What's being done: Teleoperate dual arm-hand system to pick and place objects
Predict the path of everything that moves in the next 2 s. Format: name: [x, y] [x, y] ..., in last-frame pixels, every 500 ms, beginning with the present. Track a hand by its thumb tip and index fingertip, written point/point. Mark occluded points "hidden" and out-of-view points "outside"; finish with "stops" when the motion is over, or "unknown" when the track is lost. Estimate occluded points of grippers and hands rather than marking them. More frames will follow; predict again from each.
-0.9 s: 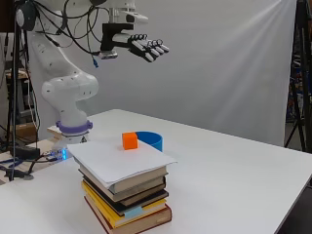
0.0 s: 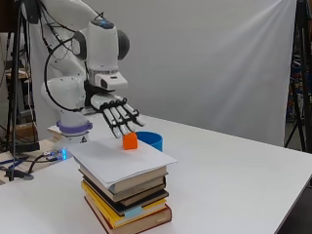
orange cube: [130, 141] [147, 108] [158, 88] hidden hidden
five-fingered robot hand: [131, 120]/[143, 125] [145, 96]/[155, 97] [153, 88]/[162, 87] [152, 105]/[164, 105] [150, 117]/[165, 119]

